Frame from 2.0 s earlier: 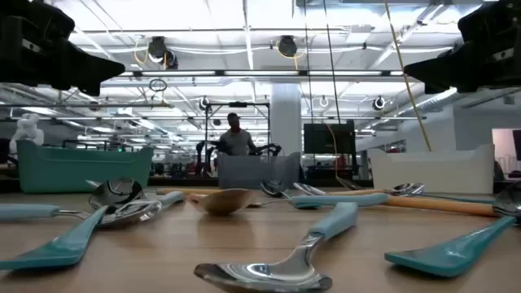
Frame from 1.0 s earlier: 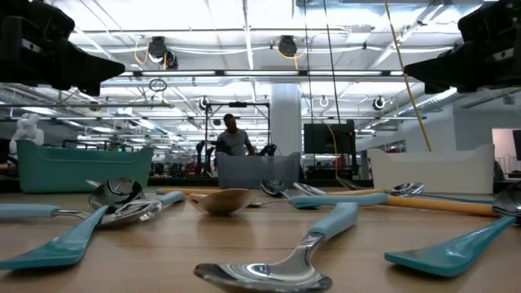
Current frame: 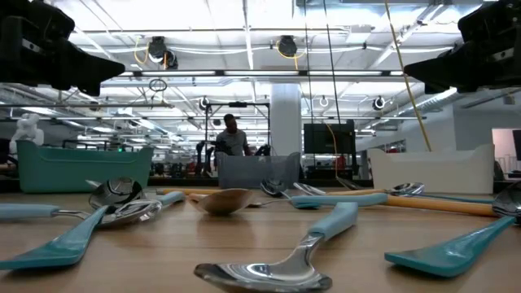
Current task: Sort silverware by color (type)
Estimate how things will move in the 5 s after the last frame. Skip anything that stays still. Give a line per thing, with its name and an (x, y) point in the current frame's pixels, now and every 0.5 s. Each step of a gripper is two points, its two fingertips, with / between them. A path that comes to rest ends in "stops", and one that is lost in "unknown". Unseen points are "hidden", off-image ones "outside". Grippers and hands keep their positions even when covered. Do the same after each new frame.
robot's right gripper: (407, 76)/(406, 76) (407, 76)/(406, 76) (407, 76)/(406, 76) (407, 76)/(406, 76) (407, 76)/(406, 76) (406, 72)/(405, 72) (405, 32)/(404, 32) outside outside (405, 12)/(405, 12) (409, 84)/(409, 84)

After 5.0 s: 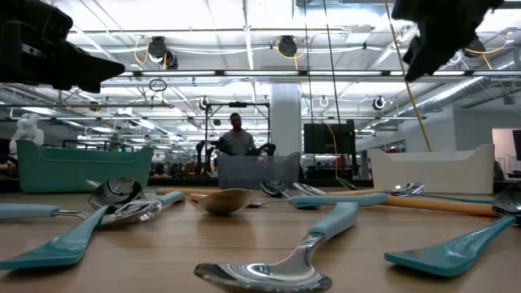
robot's left gripper: (126, 70)/(126, 70) (126, 70)/(126, 70) (128, 20)/(127, 20) outside (202, 54)/(202, 54) (255, 63)/(255, 63) (262, 46)/(262, 46) (239, 67)/(239, 67) (182, 56)/(182, 56) (186, 50)/(186, 50) (190, 52)/(190, 52)
robot's right gripper: (409, 84)/(409, 84) (425, 130)/(424, 130) (442, 137)/(441, 137) (434, 133)/(433, 133) (424, 130)/(423, 130) (413, 121)/(413, 121) (422, 153)/(421, 152) (424, 163)/(419, 160) (430, 180)/(422, 174) (438, 182)/(429, 174) (427, 199)/(421, 191)

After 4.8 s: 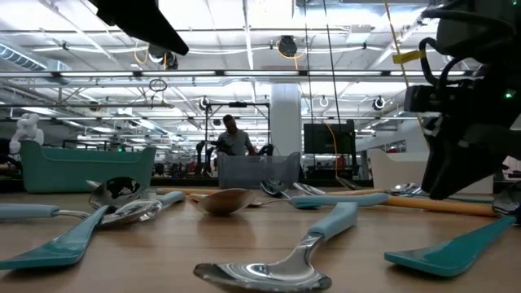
teal-handled metal spoon: (412, 194) (412, 194) (409, 193) (409, 193) (409, 192) (408, 190) (407, 193) (408, 193) (408, 193) (403, 189) (399, 185)
robot's left gripper: (189, 52)/(189, 52) (192, 55)/(192, 55) (195, 55)/(195, 55) (198, 56)/(198, 56) (203, 50)/(203, 50) (203, 50)/(203, 50) (204, 49)/(204, 49) (209, 43)/(209, 43) (210, 47)/(210, 47) stops
robot's right gripper: (432, 199)/(424, 191) (426, 201)/(423, 196) (427, 200)/(426, 200) (429, 203)/(427, 201) (429, 202)/(429, 202) (422, 168)/(422, 168) (420, 153)/(420, 153) (397, 175)/(394, 173) (370, 200)/(371, 197) (375, 206)/(375, 205) (370, 201)/(370, 201)

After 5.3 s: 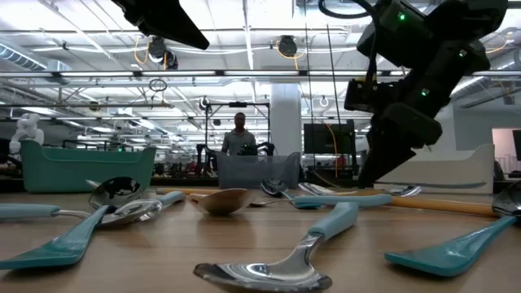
teal-handled metal spoon: (396, 182) (389, 155) (373, 94) (357, 38) (353, 13) (357, 8) (363, 6) (369, 4) (372, 3) stops
robot's left gripper: (210, 47)/(210, 47) (210, 48)/(210, 48) (212, 50)/(212, 50) (254, 25)/(259, 16) (309, 9)/outside (371, 21)/(391, 0) (375, 20)/(397, 1) (381, 12)/(391, 3) (386, 8)/(387, 8) (378, 19)/(394, 3) outside
robot's right gripper: (361, 187)/(360, 187) (349, 157)/(349, 158) (337, 86)/(337, 86) (318, 9)/(318, 10) outside outside outside outside outside outside outside

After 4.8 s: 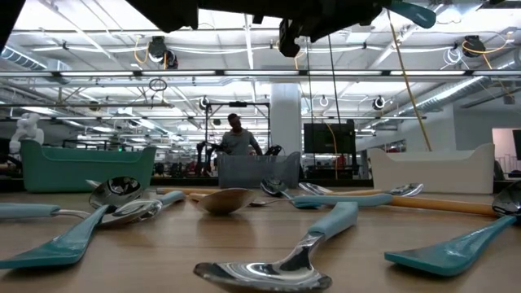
teal-handled metal spoon: (374, 2) (371, 5) (357, 24) (334, 39) (335, 38) (335, 37) (336, 35) (337, 34) (337, 34) (333, 39) (351, 37)
robot's left gripper: (379, 6)/outside (388, 1)/outside (361, 33)/(362, 32) (338, 66)/(338, 66) (343, 56)/(343, 56) (346, 43)/(345, 42) (346, 39)/(345, 39) (347, 38)/(347, 37) (347, 38)/(347, 37) (344, 50)/(344, 46) (336, 67)/(341, 62)
robot's right gripper: outside outside outside (370, 2)/(354, 22) (357, 3)/(337, 25) outside/(322, 18) outside outside outside outside outside

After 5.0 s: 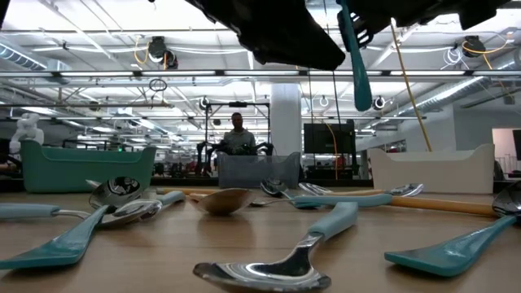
teal-handled metal spoon: (351, 37) (353, 40) (352, 53) (364, 73) (370, 80) (389, 96) (406, 116) (414, 131) hidden hidden hidden
robot's left gripper: (336, 67)/(341, 62) (313, 77)/(318, 73) (307, 75)/(311, 72) (290, 93)/(292, 91) (271, 110)/(273, 109) (271, 110)/(274, 108) (273, 108)/(277, 105) (275, 107)/(278, 104) (283, 100)/(287, 97) (292, 92)/(296, 88) (294, 90)/(298, 86)
robot's right gripper: outside (337, 4)/(337, 4) (348, 41)/(348, 41) (360, 69)/(360, 69) (368, 83)/(368, 83) (383, 87)/(383, 87) (402, 112)/(402, 112) (405, 126)/(405, 126) (412, 135)/(412, 135) (423, 143)/(423, 142) (422, 145)/(424, 140)

